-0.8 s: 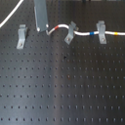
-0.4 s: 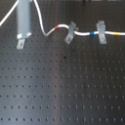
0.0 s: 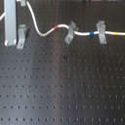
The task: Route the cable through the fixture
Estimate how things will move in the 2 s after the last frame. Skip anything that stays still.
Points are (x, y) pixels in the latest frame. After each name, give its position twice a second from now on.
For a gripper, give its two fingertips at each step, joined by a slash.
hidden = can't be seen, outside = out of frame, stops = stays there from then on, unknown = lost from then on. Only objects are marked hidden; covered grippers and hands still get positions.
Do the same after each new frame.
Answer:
white cable with colored bands: (57, 27) (60, 27) (63, 27) (63, 26) (63, 26)
robot gripper: (23, 5)/(24, 2) (18, 13)/(18, 9) (14, 21)/(15, 17) (14, 27)/(15, 24) (14, 32)/(15, 28)

